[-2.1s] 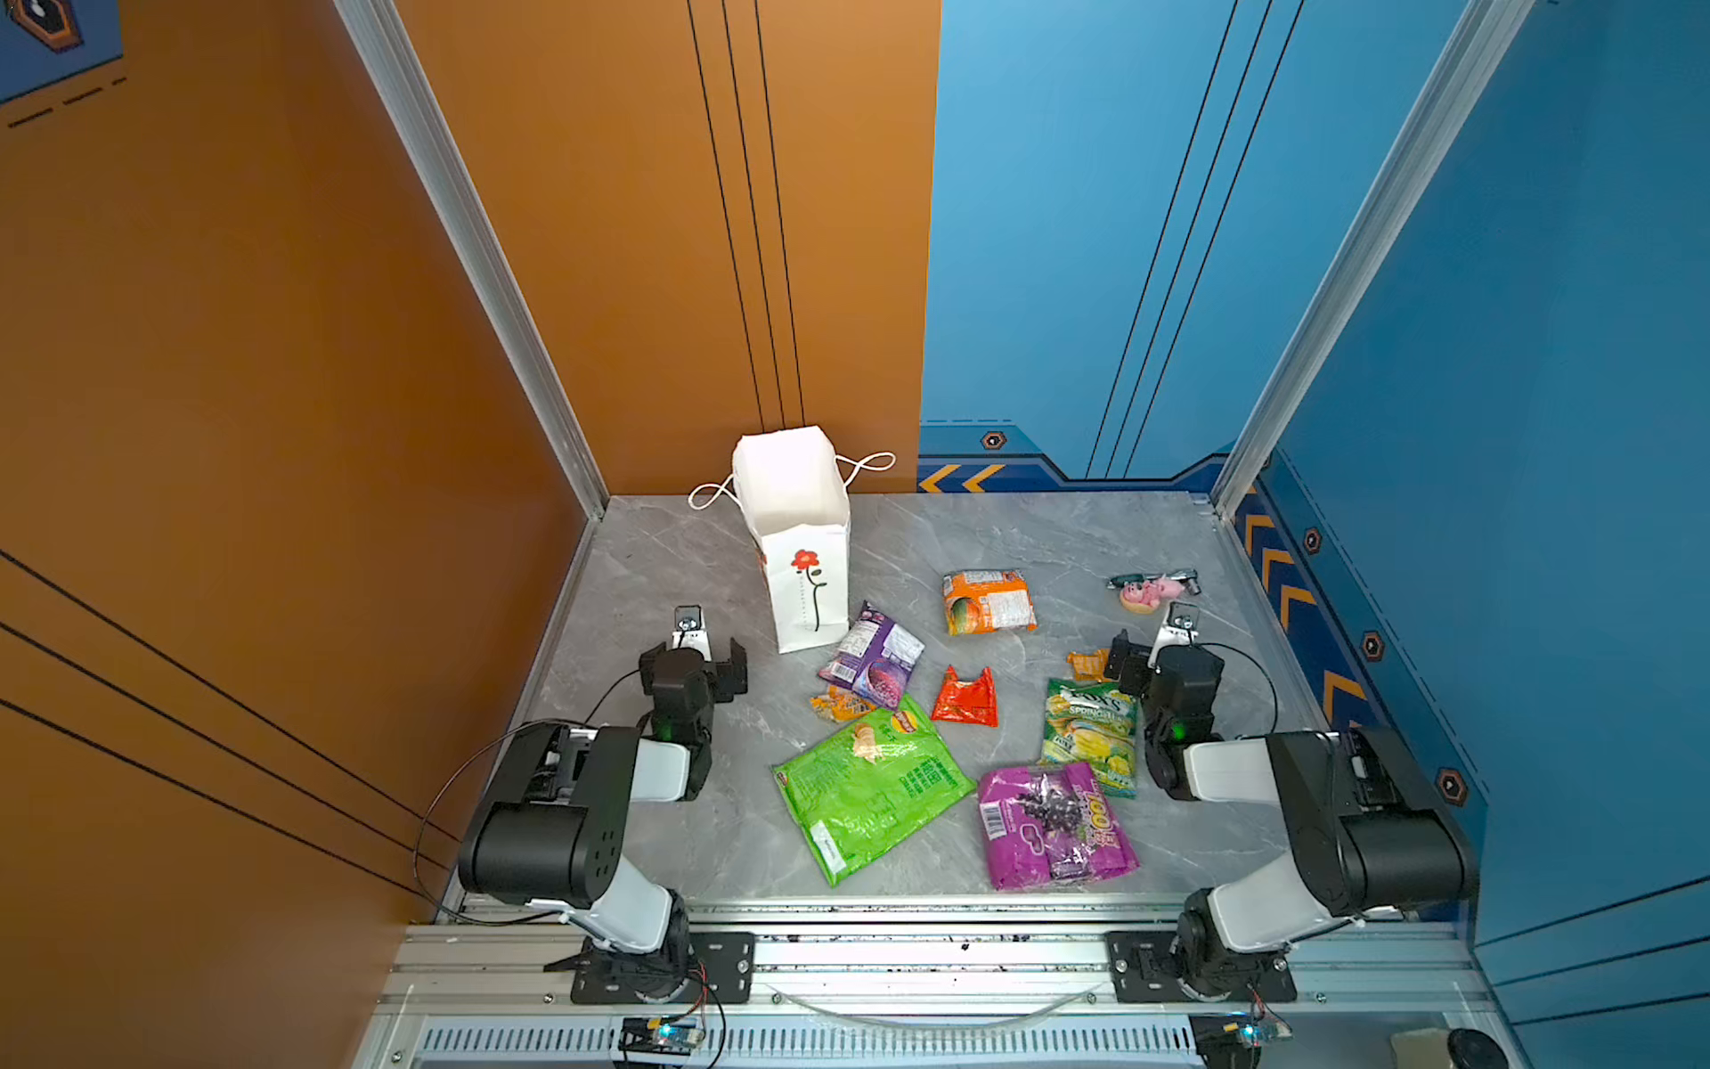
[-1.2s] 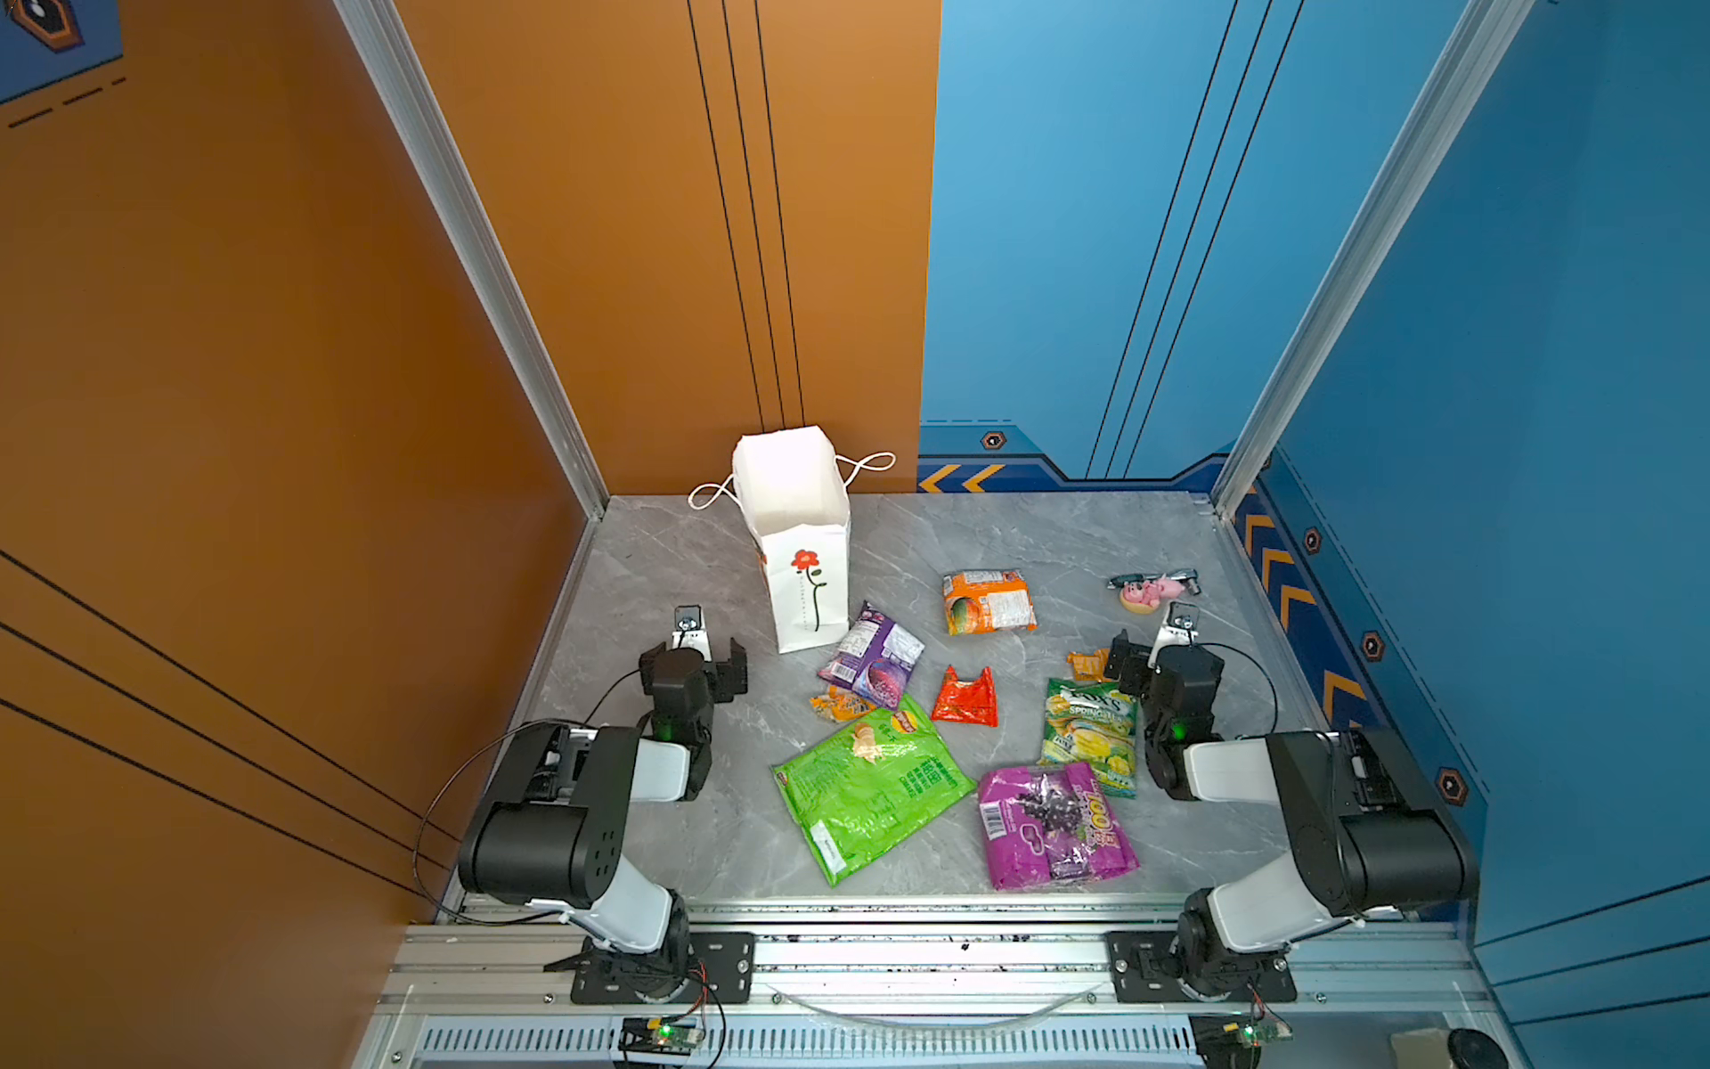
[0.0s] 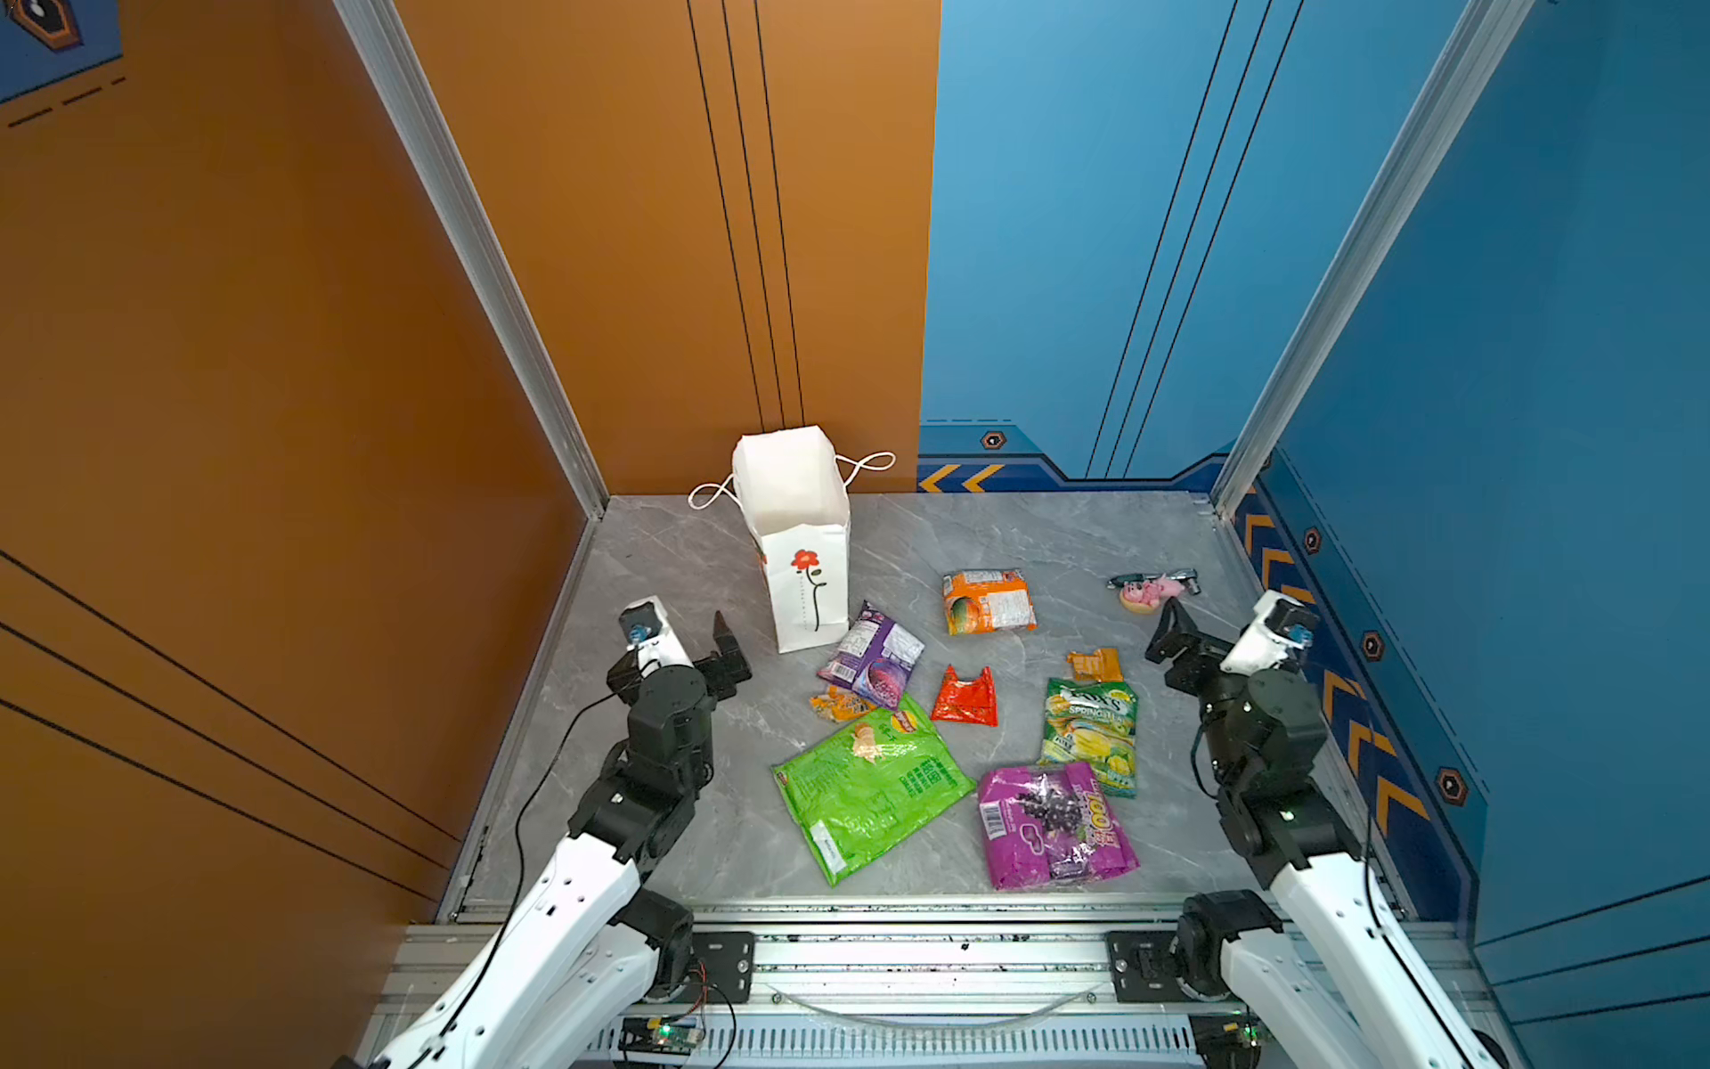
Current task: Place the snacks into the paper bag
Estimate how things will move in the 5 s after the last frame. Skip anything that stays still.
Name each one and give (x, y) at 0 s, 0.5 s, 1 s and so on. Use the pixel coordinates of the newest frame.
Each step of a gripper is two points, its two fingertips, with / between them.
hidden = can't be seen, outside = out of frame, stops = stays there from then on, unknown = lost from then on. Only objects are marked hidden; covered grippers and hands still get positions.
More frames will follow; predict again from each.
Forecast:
white paper bag with red flower: (796, 534) (796, 534) (796, 534) (796, 534) (797, 533) (790, 537) (745, 563) (693, 621) (688, 666) stops
robot's left gripper: (650, 642)/(721, 617) (713, 660)/(775, 641) (746, 553)/(802, 538) (709, 482)/(753, 461) (726, 484)/(765, 468) (746, 495)/(746, 495) (677, 520)/(677, 519) (623, 617)/(624, 617) (632, 655)/(632, 655) stops
robot's right gripper: (1172, 601)/(1244, 629) (1174, 648)/(1234, 681) (1122, 661)/(1185, 683) (1110, 657)/(1186, 674) (1111, 661)/(1186, 678) (1111, 665)/(1187, 682) (1062, 685)/(1134, 694) (932, 722)/(999, 714) (878, 741)/(944, 732) (880, 766)/(947, 760) (874, 775)/(942, 769)

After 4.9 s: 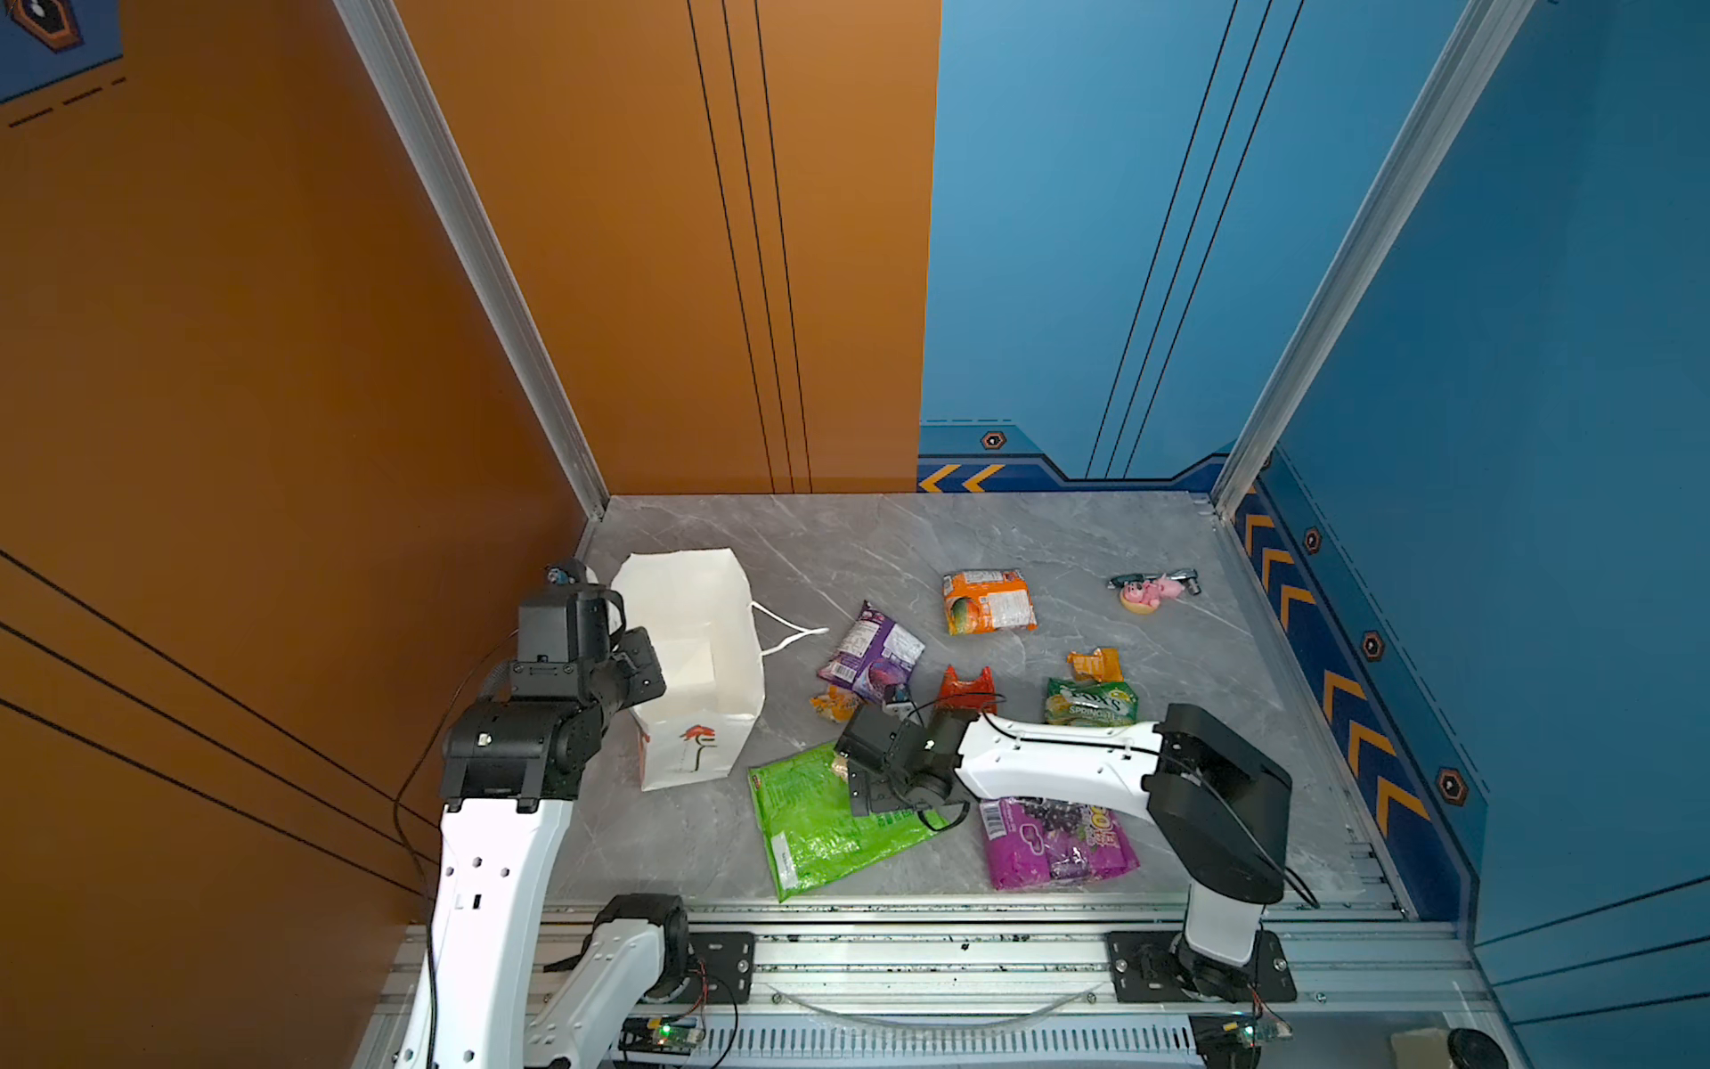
white paper bag with red flower: (689, 665) (689, 668) (681, 668) (681, 665) (681, 665) (685, 665) (688, 665) (698, 666) (712, 668) (734, 666) (761, 661)
large green snack bag: (844, 807) (844, 807) (804, 815) (799, 815) (799, 817) (795, 817) (822, 800) (872, 745) (929, 726) (955, 693) (960, 636)
robot's left gripper: (629, 652)/(630, 652) (631, 652)/(631, 652) (634, 654)/(634, 654) (635, 651)/(635, 651) (635, 653)/(635, 653) (639, 651)/(640, 651) (656, 650)/(656, 650) (673, 638)/(673, 638) (689, 633)/(690, 633) (714, 632)/(714, 632) (735, 624)/(736, 624)
robot's right gripper: (863, 788)/(932, 780) (883, 775)/(943, 761) (872, 786)/(882, 783) (871, 791)/(880, 790) (848, 812)/(903, 804) (863, 806)/(872, 805) (896, 799)/(898, 799) (925, 727)/(926, 728) (939, 690)/(941, 690) (960, 653)/(962, 654) (972, 586)/(974, 587)

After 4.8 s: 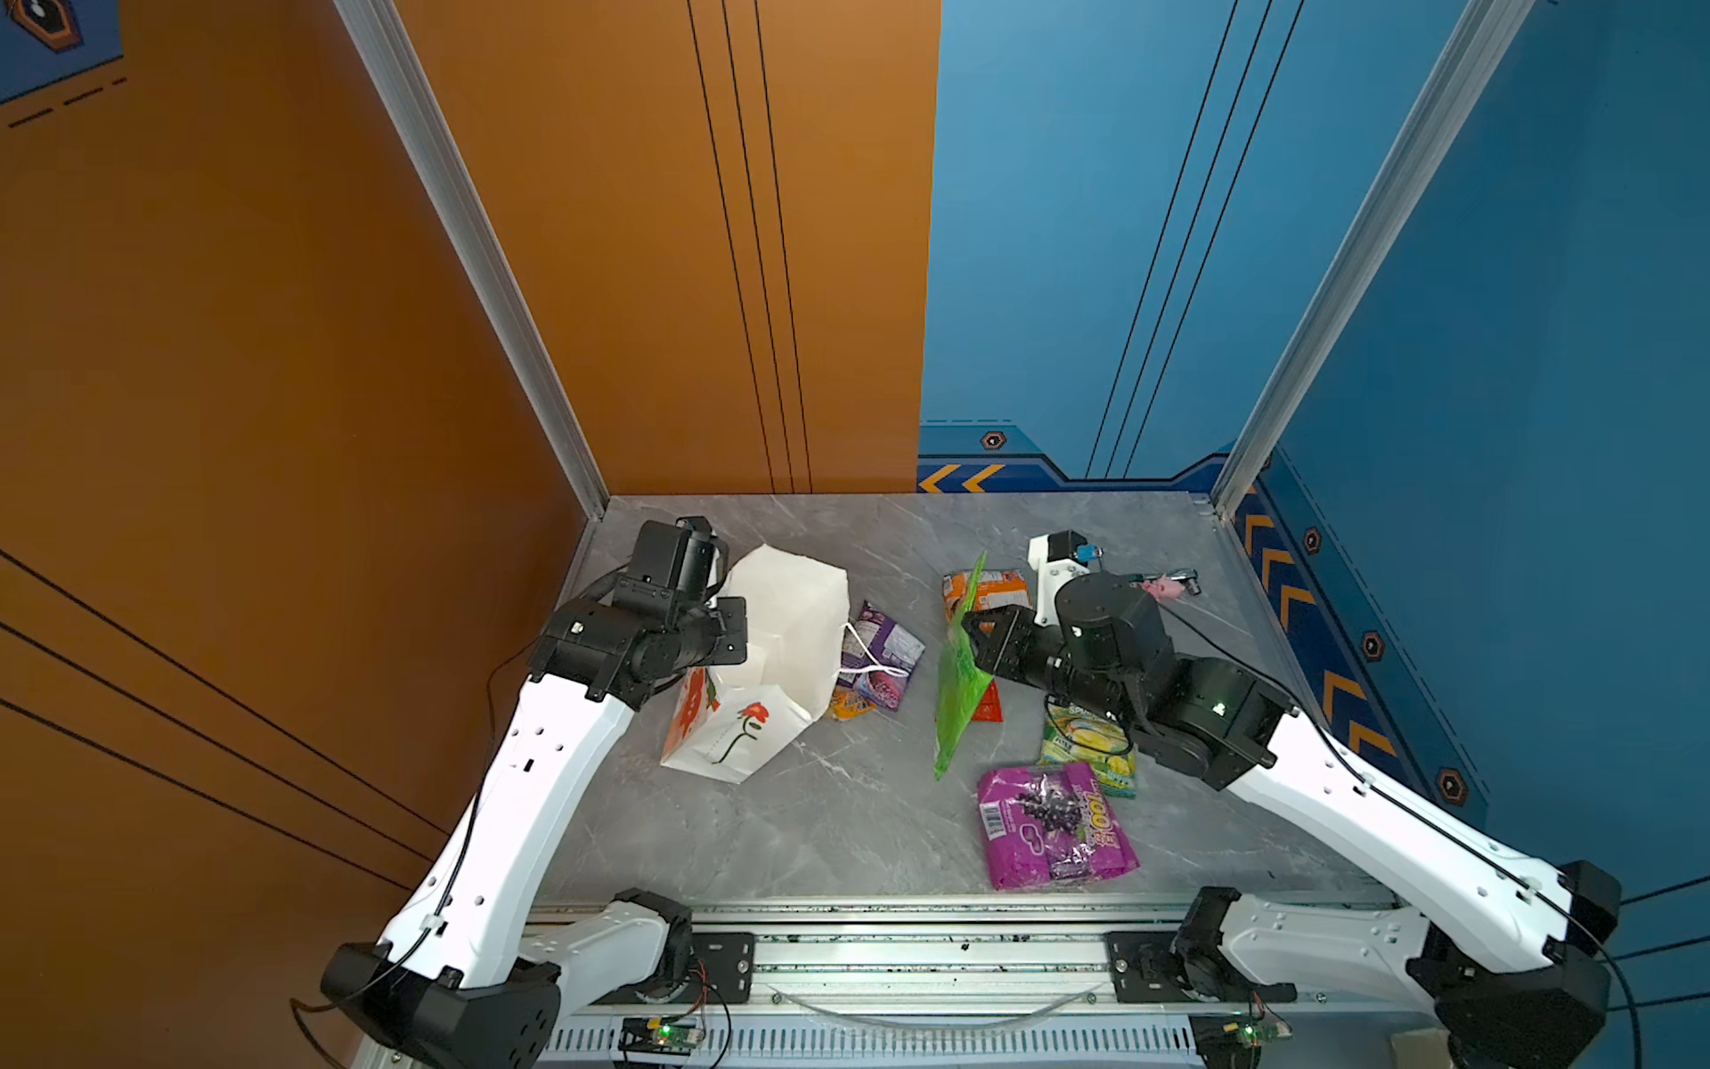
white paper bag with red flower: (761, 663) (760, 659) (781, 656) (799, 660) (799, 666) (796, 672) (794, 676) (791, 674) (782, 667) (767, 657) (764, 655)
large green snack bag: (962, 665) (958, 591) (942, 536) (884, 559) (845, 605) (833, 638) (825, 660) (818, 665) (804, 665) (789, 656) (786, 653)
robot's left gripper: (729, 625)/(729, 625) (743, 621)/(744, 621) (759, 616)/(759, 616) (773, 613)/(773, 613) (789, 621)/(789, 621) (793, 633)/(793, 633) (787, 636)/(787, 636) (777, 638)/(777, 638) (719, 642)/(719, 642) stops
robot's right gripper: (965, 619)/(967, 619) (972, 538)/(974, 538) (962, 452)/(964, 453) (876, 487)/(879, 487) (843, 506)/(845, 506) (854, 503)/(856, 503) (868, 587)/(905, 584) (864, 629)/(902, 626) (826, 602)/(828, 602) (802, 613)/(809, 612) (784, 606)/(835, 597)

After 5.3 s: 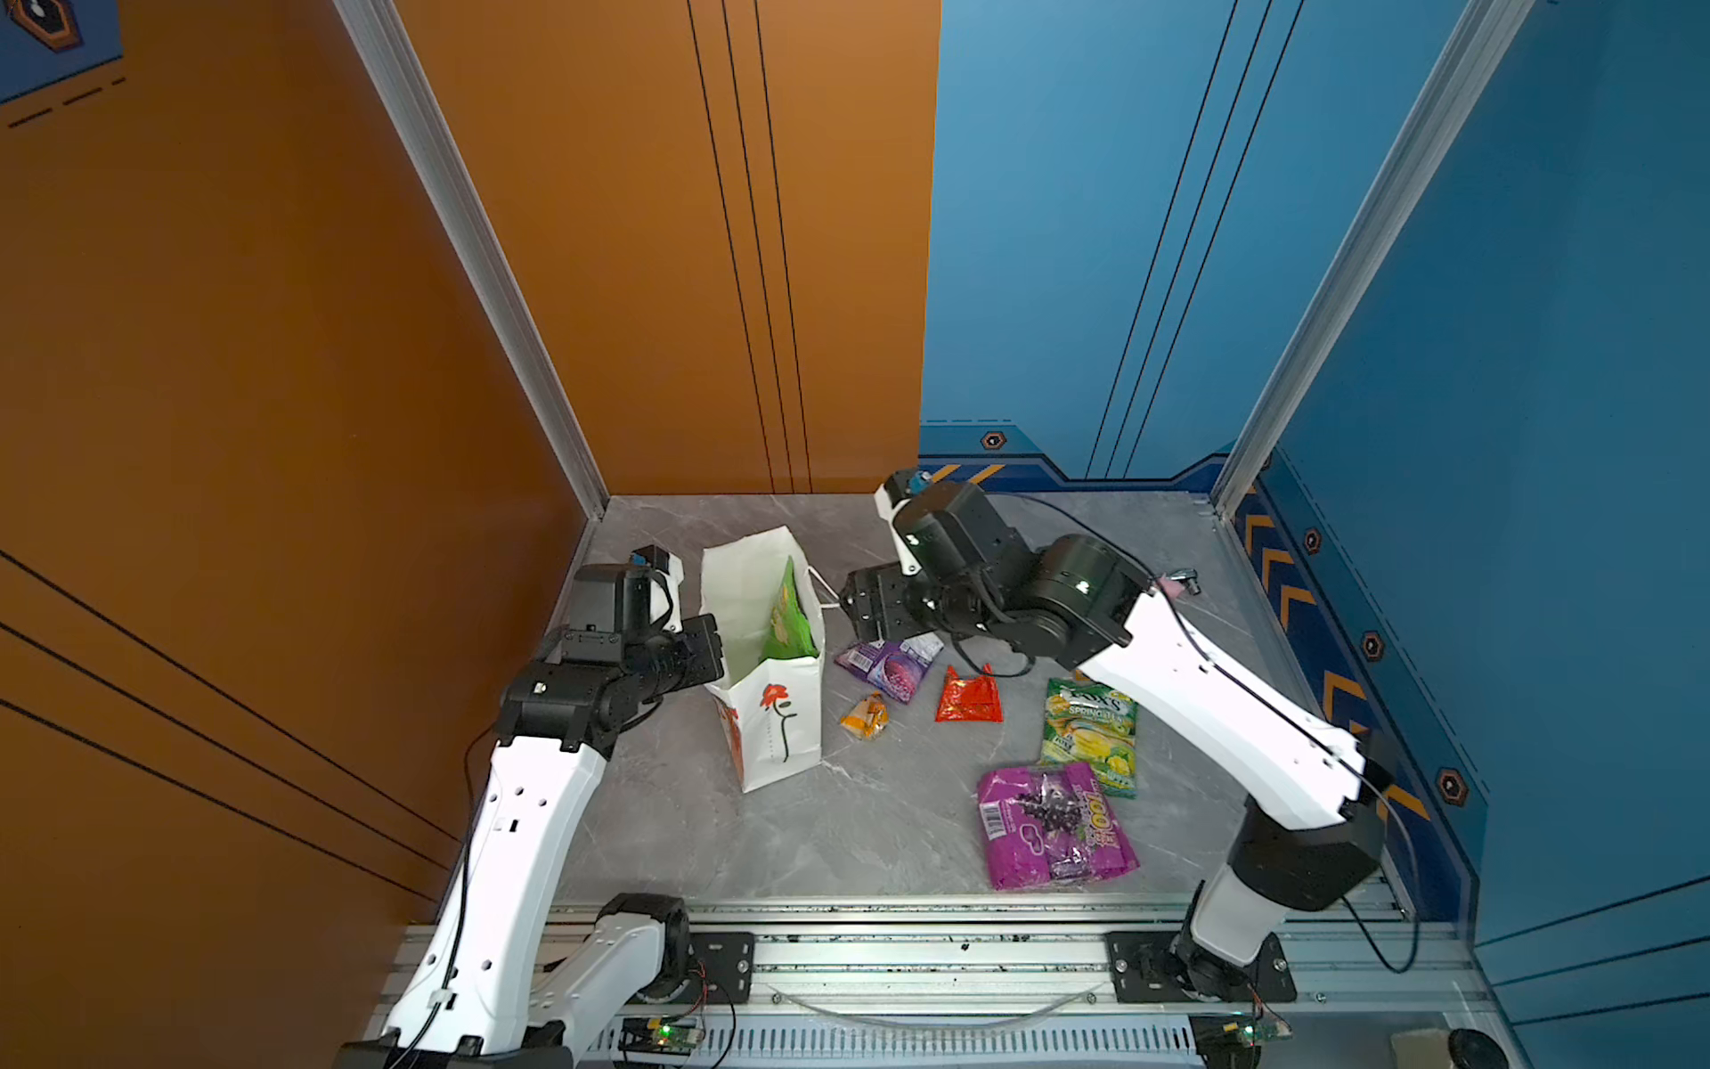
large magenta snack bag: (1053, 826) (1053, 826) (1048, 824) (1026, 819) (983, 812) (983, 812) (982, 812) (977, 812) (972, 812) (976, 812) (985, 806)
robot's right gripper: (844, 600)/(911, 584) (1044, 684)/(1114, 696) (1071, 777)/(1140, 812) (1029, 794)/(1094, 831) (991, 777)/(1056, 805) (1032, 778)/(1087, 800) (1018, 800)/(1056, 817) (1011, 808)/(1029, 816) (1015, 809)/(1017, 810) (1025, 804)/(1027, 805) (1019, 780)/(1021, 781)

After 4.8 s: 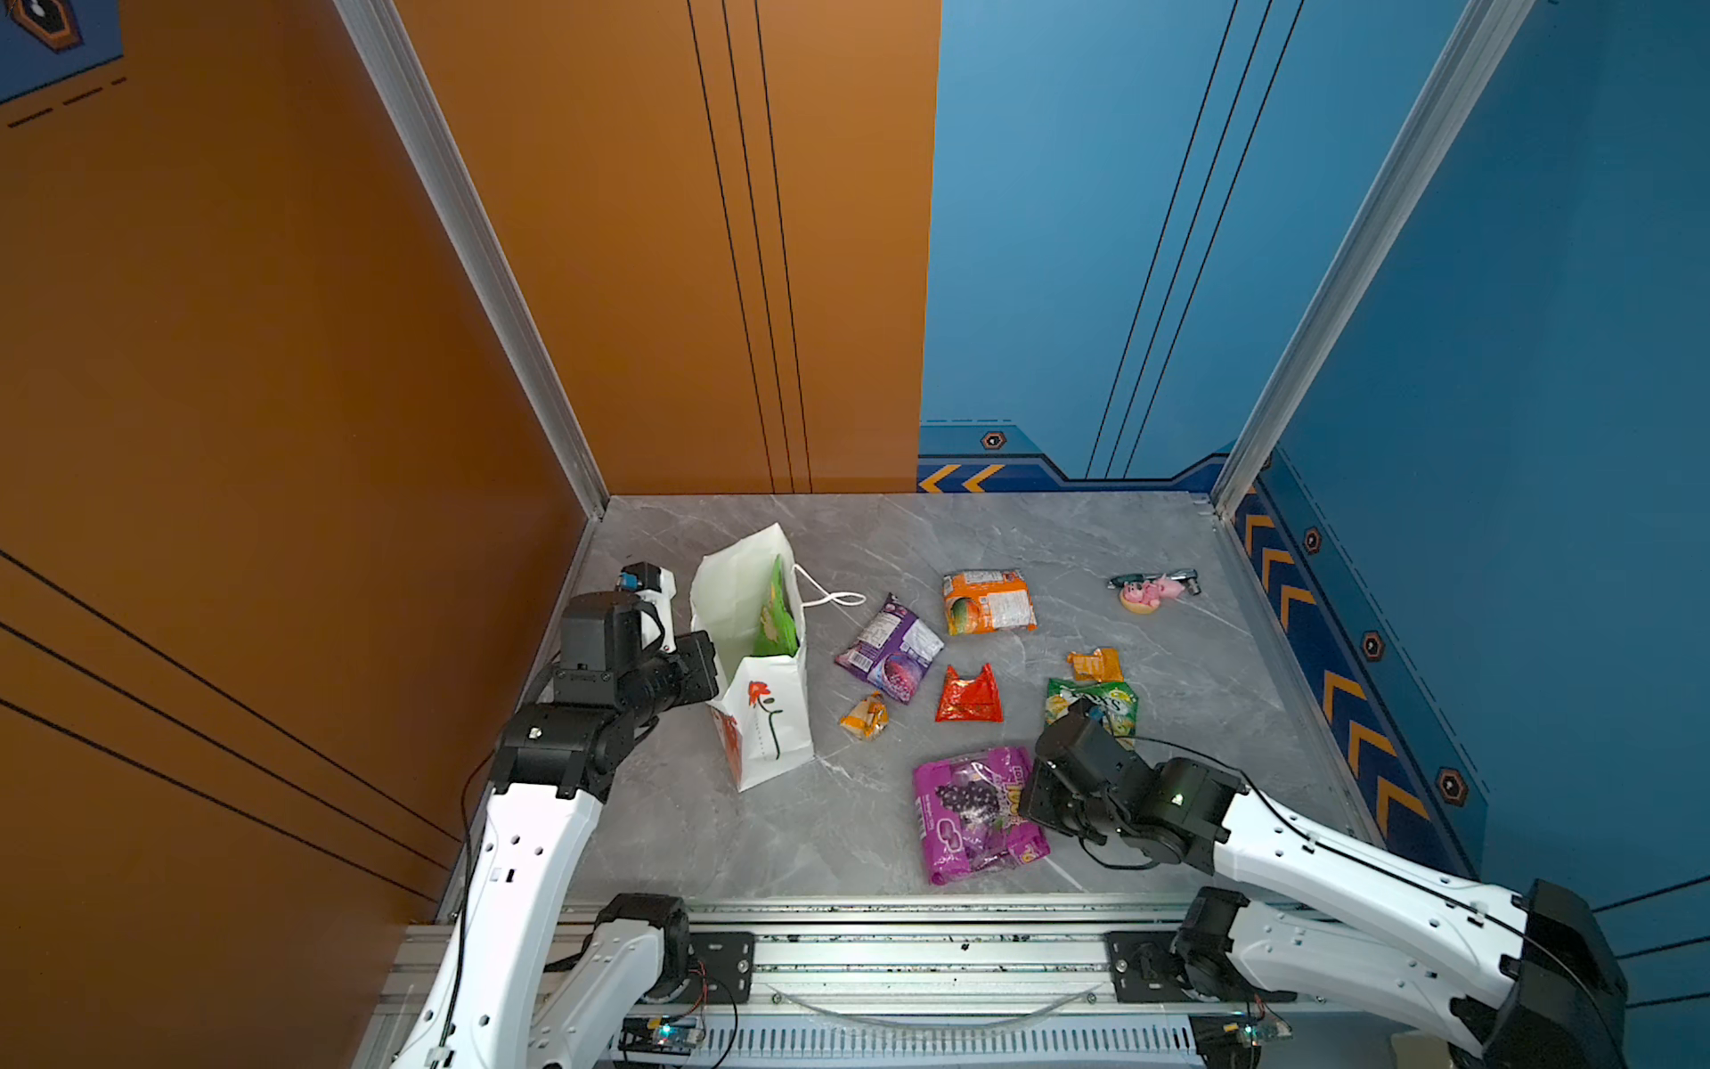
white paper bag with red flower: (753, 652) (764, 644) (775, 649) (784, 649) (803, 652) stops
large green snack bag: (775, 647) (783, 647) (791, 647) (798, 649) (822, 656) stops
large magenta snack bag: (978, 812) (997, 796) (1013, 788) (1026, 766) (1029, 730) (1027, 696) (1018, 643) (998, 583) (938, 533) (868, 554) (844, 583)
robot's left gripper: (714, 647)/(714, 647) (720, 636)/(720, 636) (741, 633)/(742, 633) (748, 632)/(749, 632) (762, 634)/(762, 634) stops
robot's right gripper: (1023, 796)/(1025, 797) (1025, 768)/(1027, 769) (1034, 760)/(1036, 760) (1040, 742)/(1042, 742) (1044, 696)/(1046, 697) (1041, 661)/(1043, 662) (1035, 612)/(1037, 612) (1015, 549)/(1017, 550) (951, 488)/(953, 488) (861, 519)/(864, 519) (842, 546)/(845, 546)

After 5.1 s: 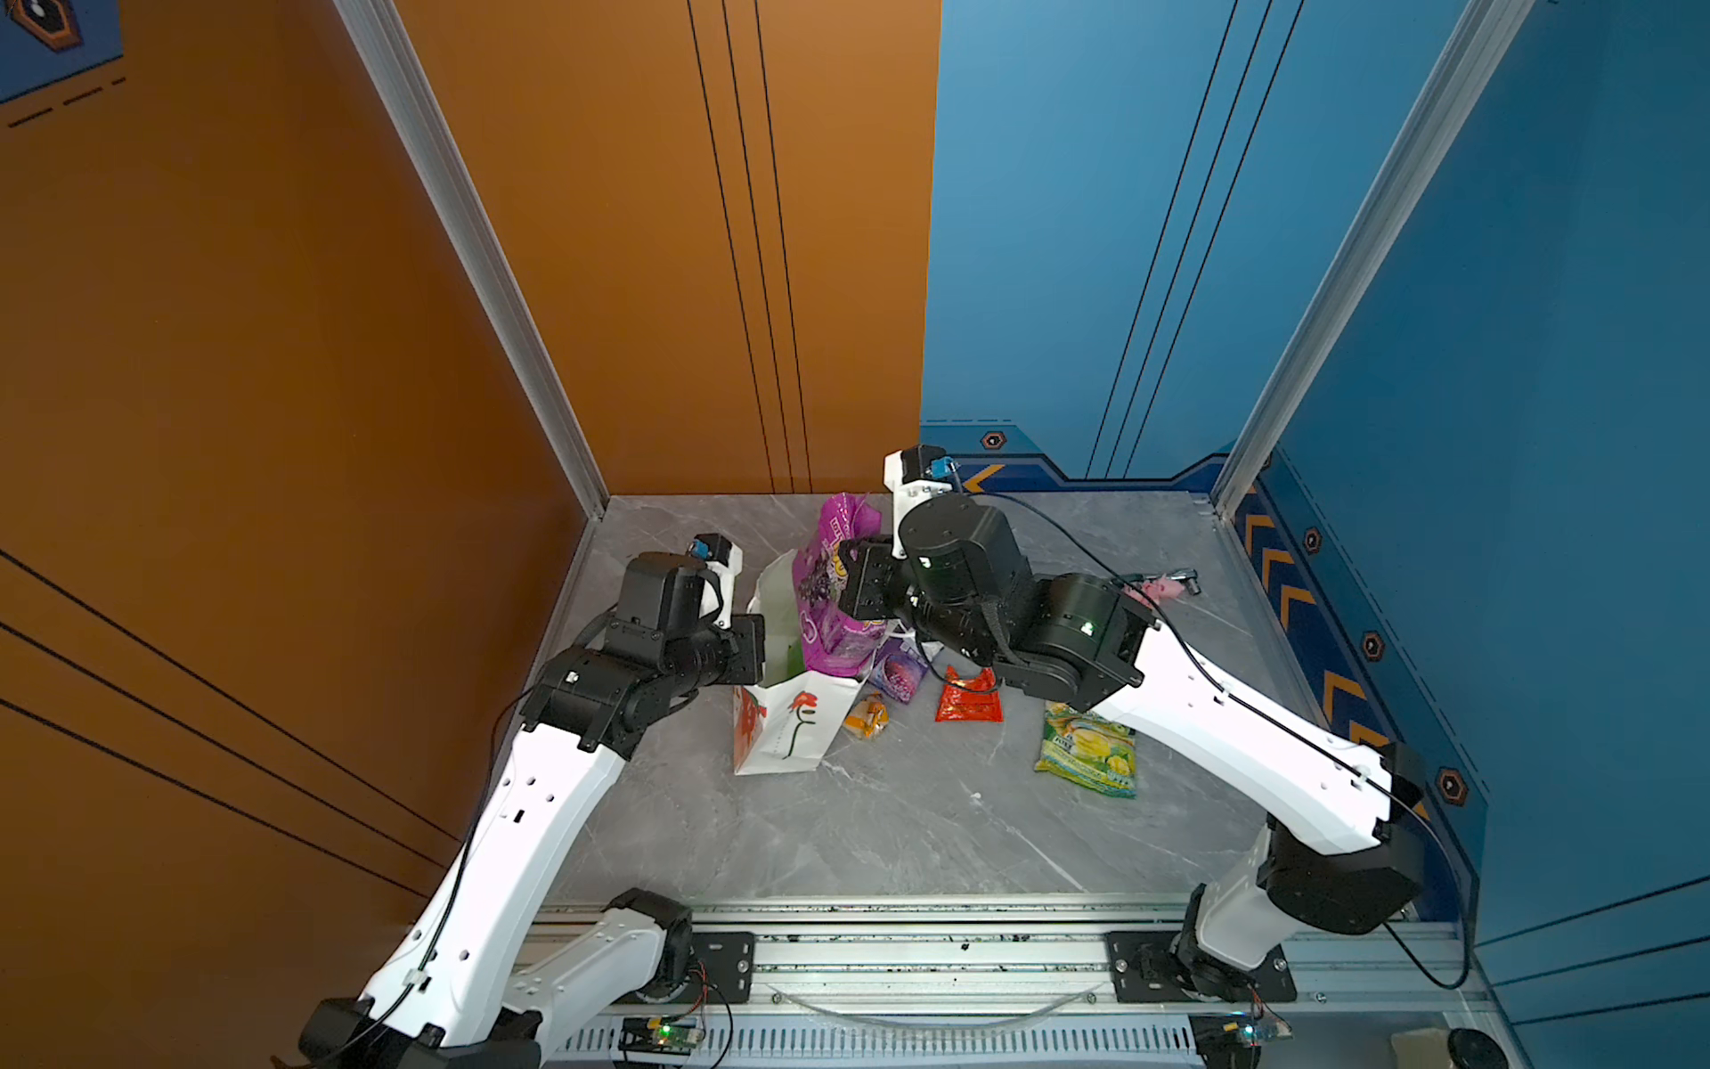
large magenta snack bag: (842, 588) (833, 606) (831, 616) (818, 630) (816, 640) (808, 657) (804, 665) hidden hidden (796, 679) (778, 679)
robot's right gripper: (842, 548)/(844, 548) (833, 561)/(835, 561) (830, 578)/(832, 578) (810, 596)/(812, 596) (814, 602)/(816, 603) (798, 636)/(800, 636) (785, 643)/(787, 643) (764, 636)/(787, 641) (760, 633)/(794, 636) (837, 583)/(894, 575) (971, 594)/(1032, 603)

